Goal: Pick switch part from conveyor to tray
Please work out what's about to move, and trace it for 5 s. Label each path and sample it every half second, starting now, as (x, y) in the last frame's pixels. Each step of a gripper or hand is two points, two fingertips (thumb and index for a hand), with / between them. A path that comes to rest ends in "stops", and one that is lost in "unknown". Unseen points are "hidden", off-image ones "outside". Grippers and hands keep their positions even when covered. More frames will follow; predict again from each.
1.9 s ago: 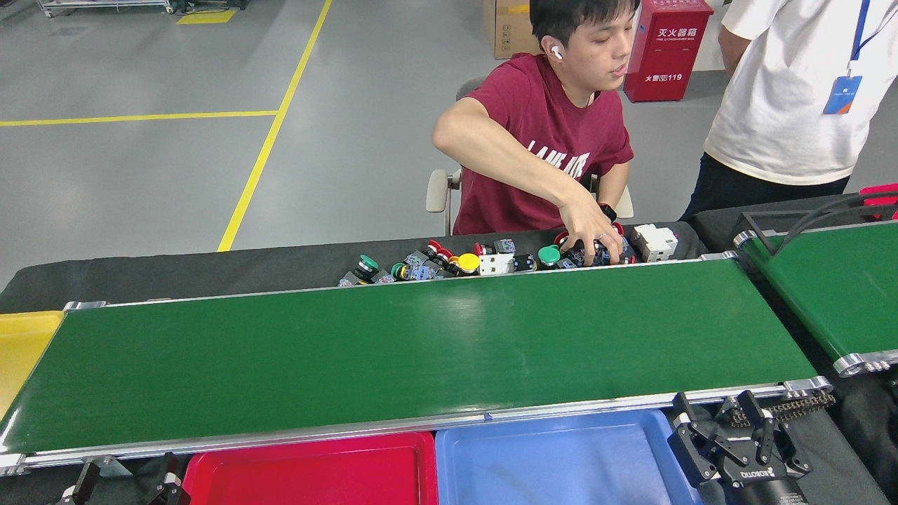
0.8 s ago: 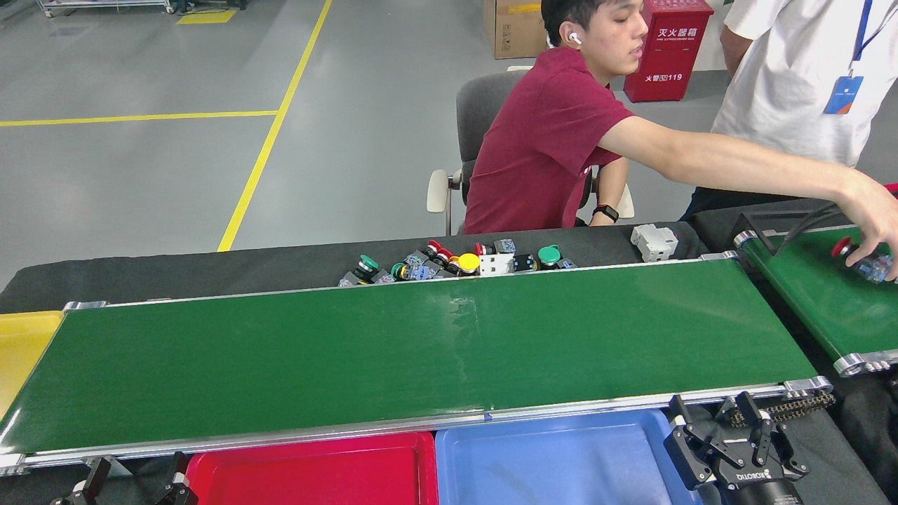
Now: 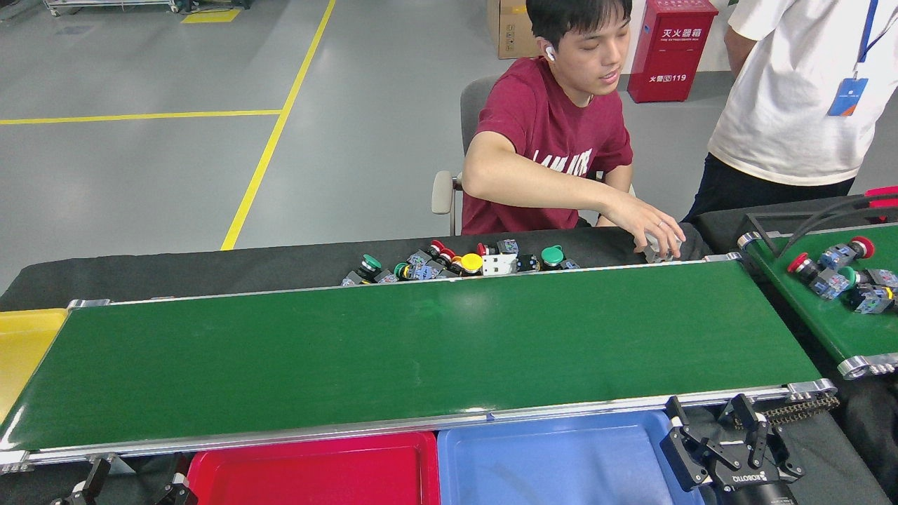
red push-button switch: (818, 276) (758, 302) (721, 312) (698, 316) (678, 319) (653, 321) (627, 311) (483, 390) (400, 469) (386, 490) (380, 493)
red push-button switch: (881, 300) (848, 305) (791, 321) (755, 330) (730, 334) (692, 328) (660, 312) (519, 377) (419, 437) (387, 451) (378, 454)
red push-button switch: (846, 254) (812, 259) (776, 272) (721, 293) (693, 301) (683, 301) (658, 309) (626, 309) (600, 310) (574, 311) (541, 311)
green push-button switch: (867, 279) (832, 284) (795, 294) (767, 311) (747, 319) (723, 322) (697, 324) (665, 325) (637, 326) (611, 328) (578, 328)
white circuit breaker: (659, 244) (883, 226) (855, 271) (828, 277) (785, 296) (755, 305) (732, 306) (702, 307) (676, 308) (650, 310) (617, 310)
white circuit breaker: (500, 265) (500, 265) (502, 265) (520, 265) (535, 264) stops
red push-button switch: (525, 262) (525, 262) (528, 262) (553, 262) (569, 261) (732, 207) (854, 264) (800, 320) (744, 332) (714, 333) (680, 333)
green push-button switch: (560, 260) (560, 260) (563, 259) (583, 258) (590, 255) (755, 202) (840, 235) (832, 262) (782, 296) (746, 310) (712, 310)
green push-button switch: hidden hidden hidden hidden hidden (814, 194) (872, 277) (873, 301) (804, 325) (759, 334) (724, 333)
yellow push-button switch: (467, 265) (467, 265) (469, 265) (473, 265) (479, 265) (482, 265) (481, 265) (483, 262) (504, 263) (505, 262) (513, 242)
yellow push-button switch: (432, 271) (432, 271) (434, 271) (438, 271) (444, 271) (447, 271) (447, 271) (446, 271) (474, 268) (484, 265) (504, 247)
red push-button switch: (446, 257) (446, 257) (448, 257) (453, 257) (459, 257) (463, 257) (462, 257) (465, 258) (485, 258) (487, 258) (512, 235)
red push-button switch: (498, 248) (498, 248) (500, 248) (502, 251) (508, 252) (513, 252) (514, 254) (511, 252) (509, 249) (486, 255) (481, 257)
green push-button switch: (389, 276) (389, 276) (390, 276) (395, 276) (400, 276) (404, 276) (403, 276) (413, 273) (422, 272) stops
human hand on the left: (650, 247)/(682, 250) (858, 227)/(890, 223) (652, 186)/(688, 189) (560, 238)/(593, 238) (522, 252)/(554, 245) (510, 252)/(543, 242) (504, 252)/(534, 246) (480, 250)/(511, 241) (481, 252)/(509, 252) (499, 250)/(522, 254) (505, 239)/(529, 233)
human hand on the right: outside outside outside (565, 247)/(571, 260) (563, 249)/(573, 264) (715, 209)/(745, 210) (832, 211)/(870, 223) (686, 216)/(716, 235) (551, 237)/(552, 252) (521, 230)/(522, 252) (525, 215)/(526, 238)
robot's left gripper: (106, 461)/(178, 455) (105, 462)/(178, 456) (105, 461)/(178, 455) (110, 458)/(182, 453) (110, 451)/(182, 446) stops
robot's right gripper: (733, 399)/(672, 401) (733, 400)/(671, 403) (734, 401)/(672, 403) (747, 395)/(685, 390) (767, 358)/(707, 345) (686, 327)/(642, 324) (635, 318)/(632, 318) (506, 365)/(501, 369) (435, 427)/(391, 472) (543, 334)/(492, 354) (703, 406)/(640, 406)

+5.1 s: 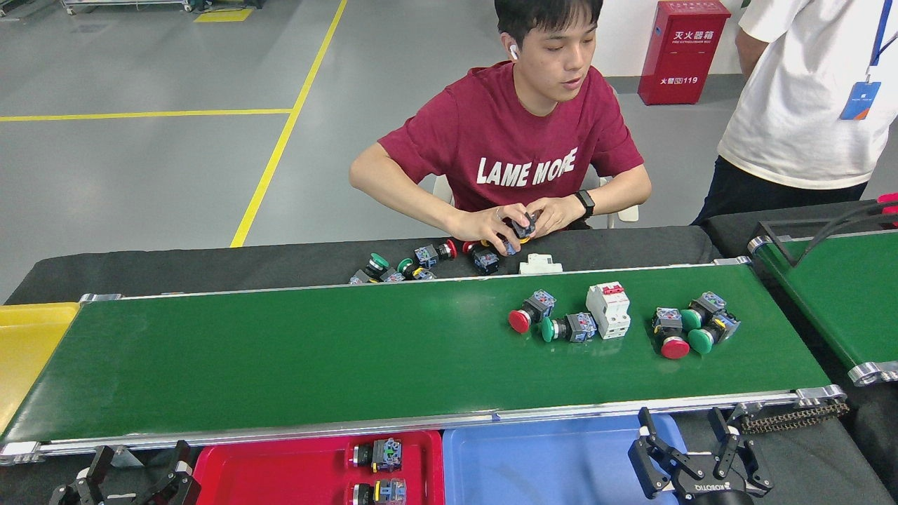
red push-button switch: (532, 311) (507, 313) (484, 314) (462, 315) (439, 316) (409, 316) (373, 320) (336, 325) (311, 326) (296, 336) (291, 411)
green push-button switch: (568, 328) (543, 330) (521, 330) (508, 322) (488, 311) (451, 313) (414, 315) (379, 319) (357, 320) (338, 313) (332, 314)
white circuit breaker: (608, 310) (583, 312) (559, 313) (543, 311) (531, 299) (518, 309) (556, 402) (625, 459) (587, 487) (574, 497) (577, 498)
white circuit breaker: (540, 267) (542, 267) (545, 267) (552, 266) (600, 245) (719, 230) (815, 291) (760, 296) (739, 303) (714, 307) (695, 313)
red push-button switch: (671, 332) (645, 335) (621, 337) (602, 336) (586, 332) (562, 331) (518, 330) (480, 333) (455, 335) (424, 338) (402, 340)
green push-button switch: (703, 310) (680, 313) (656, 315) (636, 316) (615, 317) (586, 316) (549, 316) (512, 316) (487, 318) (458, 320) (435, 323)
green push-button switch: (714, 332) (690, 334) (665, 337) (644, 339) (625, 338) (599, 335) (562, 335) (525, 335) (498, 337) (468, 340) (445, 342)
yellow push-button switch: (516, 236) (715, 278) (777, 312) (745, 331) (721, 332) (690, 331) (653, 329) (616, 327) (591, 329) (561, 331) (539, 335)
yellow push-button switch: (511, 241) (747, 288) (830, 322) (791, 340) (767, 342) (736, 340) (697, 337) (659, 335) (633, 337) (603, 340) (581, 344)
red push-button switch: (522, 227) (732, 272) (803, 292) (772, 301) (748, 303) (719, 301) (682, 298) (646, 296) (621, 298) (594, 300) (574, 305)
green push-button switch: (418, 261) (420, 261) (423, 261) (427, 261) (428, 261) (423, 261) (417, 260) (423, 258) (448, 259) (538, 254) (801, 260)
red push-button switch: (483, 257) (487, 258) (490, 259) (496, 260) (498, 260) (489, 260) (475, 261) (470, 260) (475, 254) (560, 253) (807, 263)
green push-button switch: (418, 272) (420, 272) (423, 272) (428, 270) (429, 270) (424, 271) (417, 271) (422, 270) (438, 267) (533, 258) (796, 258)
red push-button switch: (438, 252) (439, 253) (441, 254) (446, 253) (448, 253) (444, 254) (435, 254) (438, 251) (464, 247) (551, 231) (676, 174)
green push-button switch: (369, 269) (371, 269) (374, 269) (379, 267) (380, 267) (375, 268) (373, 269) (405, 267) (459, 262) (560, 244) (713, 184)
human hand on the left: (505, 236)/(530, 226) (735, 278)/(778, 294) (697, 266)/(732, 284) (479, 232)/(502, 239) (475, 247)/(500, 246) (464, 250)/(487, 246) (442, 243)/(455, 248) (426, 248)/(412, 267) (443, 254)/(447, 265) (535, 250)/(554, 253) (796, 259)/(829, 258)
human hand on the right: (528, 212)/(528, 234) (638, 187)/(669, 193) (655, 194)/(684, 195) (571, 233)/(582, 241) (579, 237)/(597, 247) (684, 219)/(723, 218) (706, 254)/(743, 254) (456, 244)/(451, 257) (470, 244)/(465, 266) (545, 220)/(554, 246) (666, 171)/(695, 177)
robot's left gripper: (110, 448)/(182, 443) (111, 445)/(183, 440) (112, 445)/(184, 440) (113, 440)/(184, 436) (113, 440)/(184, 436) (158, 388)/(223, 399) (285, 336)/(330, 368) (287, 312)/(332, 336) (286, 318)/(331, 339) (315, 322)/(316, 323) (303, 393)/(309, 399)
robot's right gripper: (706, 412)/(643, 412) (690, 396)/(628, 396) (581, 338)/(526, 340) (562, 318)/(511, 322) (524, 309)/(515, 311) (508, 299)/(502, 301) (576, 414)/(570, 418) (657, 445)/(615, 482) (678, 355)/(629, 374) (695, 388)/(640, 391) (690, 414)/(632, 417)

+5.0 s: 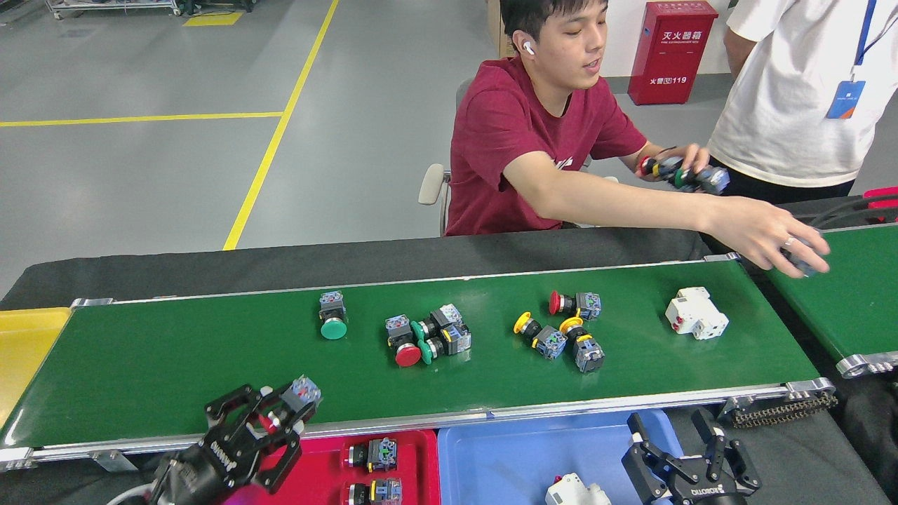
red push-button switch: (289, 404) (324, 499) (323, 498) (322, 498) (319, 498) (319, 499) (324, 497) (331, 500) stops
green push-button switch: (333, 314) (319, 314) (291, 315) (260, 317) (232, 319) (215, 343) (240, 418) (272, 466) (289, 476) stops
white circuit breaker: (696, 313) (685, 320) (654, 321) (623, 320) (595, 320) (567, 322) (549, 325) (525, 328) (495, 330) (465, 332) (435, 332)
red push-button switch: (403, 339) (386, 341) (356, 343) (324, 344) (295, 346) (266, 349) (247, 346) (221, 348) (190, 351) (162, 352) (139, 346)
green push-button switch: (436, 323) (421, 324) (391, 325) (361, 326) (332, 328) (306, 331) (289, 330) (264, 331) (233, 334) (204, 335) (179, 334)
green push-button switch: (446, 342) (430, 344) (399, 346) (366, 347) (338, 350) (309, 353) (288, 351) (261, 354) (229, 357) (201, 358) (178, 355)
yellow push-button switch: (540, 335) (525, 338) (500, 332) (464, 338) (427, 346) (398, 348) (378, 349) (351, 352) (320, 355) (290, 356) (261, 356)
yellow push-button switch: (582, 344) (566, 349) (538, 346) (504, 343) (463, 365) (388, 423) (396, 462) (398, 483) stops
red push-button switch: (575, 304) (563, 309) (534, 310) (503, 310) (475, 311) (448, 313) (429, 315) (405, 317) (376, 319) (346, 321) (319, 321)
green push-button switch: (800, 258) (812, 285) (768, 292) (729, 294) (702, 294) (676, 296) (661, 300) (640, 302) (612, 304) (584, 304) (556, 302)
red push-button switch: (805, 261) (829, 294) (791, 303) (753, 312) (723, 310) (699, 311) (683, 316) (661, 319) (633, 321) (603, 322) (576, 319)
green push-button switch: (794, 255) (820, 298) (788, 322) (755, 335) (727, 334) (700, 335) (682, 340) (659, 344) (630, 346) (599, 347) (566, 341)
red push-button switch: (662, 168) (861, 246) (822, 266) (780, 279) (742, 287) (722, 286) (709, 292) (689, 295) (661, 295) (633, 297) (605, 297)
green push-button switch: (700, 178) (886, 259) (861, 283) (827, 300) (786, 312) (759, 318) (745, 326) (723, 330) (694, 330) (664, 332) (635, 332)
human hand on the left: (794, 258)/(828, 257) (807, 274)/(841, 275) (617, 220)/(642, 229) (525, 209)/(537, 229) outside outside outside outside outside outside outside
human hand on the right: (654, 166)/(682, 171) (824, 246)/(871, 248) (699, 188)/(723, 194) (578, 163)/(570, 157) outside outside outside outside outside outside outside
robot's left gripper: (307, 386)/(310, 389) (241, 436)/(291, 479) (138, 444)/(207, 449) (216, 330)/(272, 336) (201, 322)/(254, 323) (215, 312)/(216, 312) (228, 343)/(231, 345) (235, 450)/(284, 489) (127, 456)/(195, 461) (131, 365)/(192, 370) (139, 363)/(197, 367)
robot's right gripper: (692, 415)/(634, 418) (600, 374)/(544, 379) (549, 338)/(508, 342) (502, 339)/(500, 340) (473, 375)/(470, 377) (412, 403)/(366, 445) (550, 333)/(500, 350) (697, 379)/(637, 380) (695, 413)/(633, 415) (640, 383)/(581, 385) (605, 346)/(550, 346)

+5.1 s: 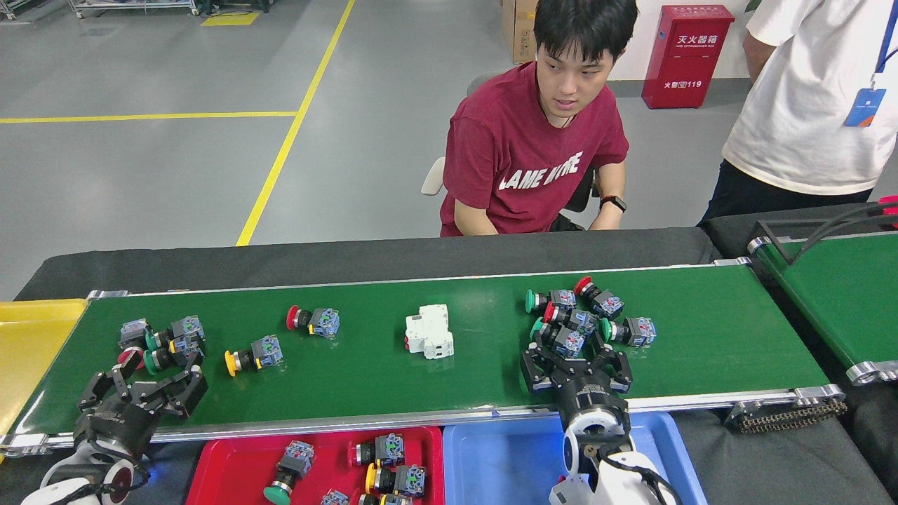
white circuit breaker: (428, 332) (398, 334) (372, 335) (341, 338) (315, 340) (289, 341) (254, 345) (217, 350) (214, 351) (205, 351) (176, 353)
red push-button switch: (133, 344) (108, 340) (80, 341) (41, 350) (7, 370) (8, 369) (4, 371) hidden (0, 373) stops
green push-button switch: (174, 334) (170, 327) (156, 325) (126, 328) (101, 327) (77, 328) (41, 340) (18, 351) stops
green push-button switch: (174, 353) (175, 351) (181, 356) (161, 433) hidden hidden hidden hidden hidden hidden hidden
yellow push-button switch: (254, 356) (242, 351) (239, 351) (216, 359) (190, 361) (163, 361) (128, 366) (112, 368) (154, 385) hidden (290, 495)
red push-button switch: (313, 321) (285, 324) (261, 323) (232, 324) (205, 325) (182, 326) (147, 331) (115, 335) (93, 334) (68, 332) (50, 338)
green push-button switch: (550, 302) (522, 291) (498, 292) (471, 293) (448, 295) (423, 296) (390, 298) (356, 302) (332, 303) (308, 305) (281, 306)
red push-button switch: (570, 317) (533, 306) (508, 309) (479, 313) (455, 316) (430, 316) (396, 319) (361, 322) (335, 324) (310, 325) (282, 327)
green push-button switch: (558, 338) (529, 327) (530, 323) (546, 419) (420, 472) (405, 470) stops
red push-button switch: (599, 297) (571, 297) (546, 299) (519, 301) (496, 305) (470, 306) (437, 307) (404, 309) (379, 311) (354, 312) (327, 314)
green push-button switch: (629, 331) (598, 331) (573, 334) (544, 336) (518, 340) (491, 341) (457, 342) (421, 344) (393, 346) (367, 348) (339, 351)
robot's left gripper: (140, 350)/(198, 352) (160, 342)/(204, 342) (186, 348)/(192, 348) (163, 448)/(211, 480) (168, 466)/(221, 496) (84, 459)/(150, 461) (81, 361)/(144, 364) (110, 352)/(128, 352) (165, 359)/(167, 359) (216, 484)/outside (152, 479)/outside
robot's right gripper: (591, 335)/(537, 335) (537, 330)/(533, 331) (540, 331)/(536, 332) (567, 415)/(563, 418) (442, 450)/(399, 504) (478, 406)/(432, 448) (649, 353)/(594, 363) (695, 409)/(632, 411) (699, 411)/(635, 411) stops

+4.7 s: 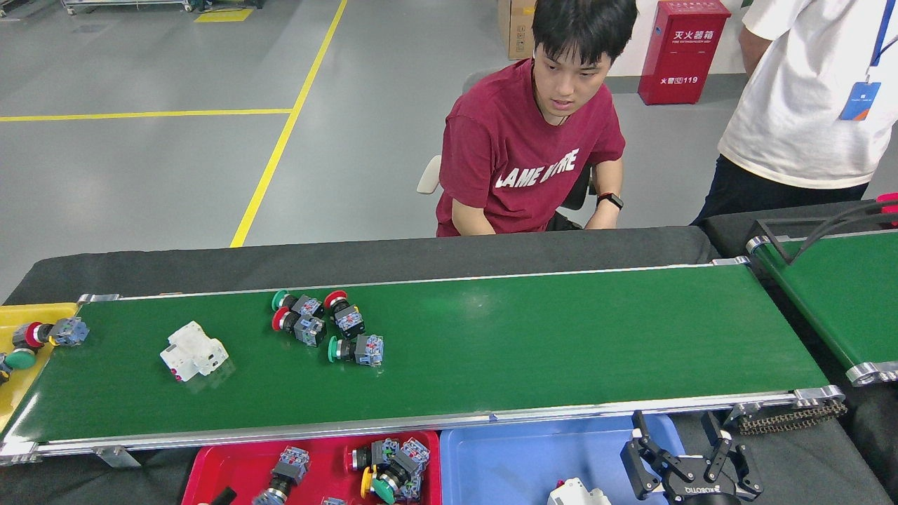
white circuit breaker: (194, 352) (165, 353) (132, 356) (105, 358) (94, 340) (80, 330) (117, 311) (240, 342) (454, 428) (551, 478) (531, 471)
red push-button switch: (58, 332) (45, 341) (42, 338) (42, 338) (41, 338) (31, 345) (38, 341) (43, 337) (43, 338) (39, 340) (32, 343)
green push-button switch: (297, 306) (271, 306) (240, 309) (217, 310) (190, 311) (154, 318) (141, 318) (121, 314) (95, 313) (67, 319) (46, 326)
red push-button switch: (299, 325) (272, 328) (240, 330) (216, 331) (187, 334) (151, 339) (146, 334) (128, 329) (93, 327) (60, 330) (45, 342)
red push-button switch: (344, 313) (317, 316) (286, 317) (263, 318) (234, 321) (200, 327) (184, 325) (163, 325) (133, 327) (102, 330) (78, 329)
green push-button switch: (356, 349) (328, 352) (295, 355) (270, 356) (240, 358) (204, 365) (183, 364) (158, 363) (127, 365) (93, 369) (65, 370)
robot's left gripper: (219, 492)/outside (100, 479)/(169, 487) (108, 383)/(173, 378) (81, 376)/(147, 365) (69, 354)/(132, 340) (91, 342)/(95, 341) (90, 326)/(91, 326) (260, 405)/(261, 406) (454, 451)/(458, 457) (483, 453)/outside (123, 435)/(195, 436)
robot's right gripper: (701, 416)/(637, 415) (700, 418)/(636, 416) (697, 417)/(633, 417) (687, 417)/(624, 417) (687, 417)/(623, 417) (676, 415)/(613, 417) (671, 416)/(609, 419) (675, 419)/(612, 422) stops

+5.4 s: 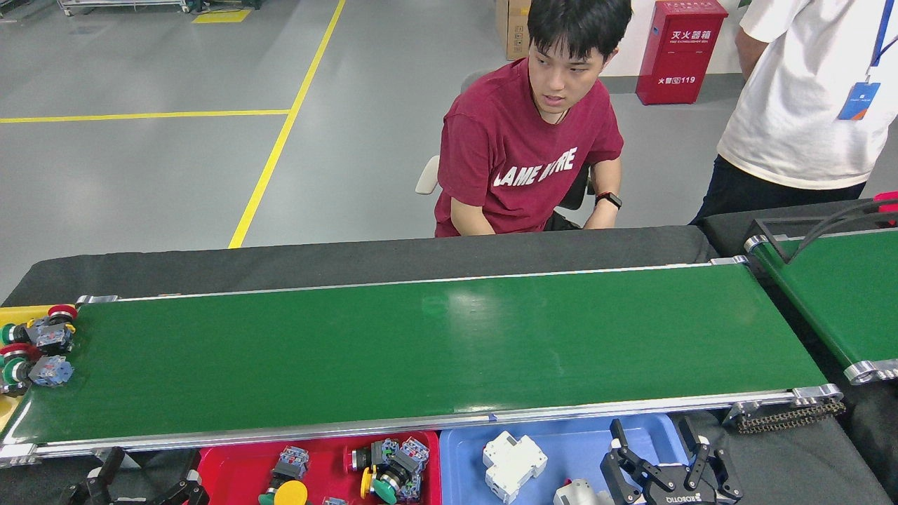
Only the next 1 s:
red push-button switch: (25, 346) (14, 349) (7, 359)
red push-button switch: (31, 353) (15, 367) (6, 383)
red push-button switch: (58, 328) (41, 340) (31, 349)
green push-button switch: (39, 370) (12, 378) (4, 397)
robot's right gripper: (678, 422)/(614, 424) (701, 418)/(639, 422) (708, 399)/(645, 404)

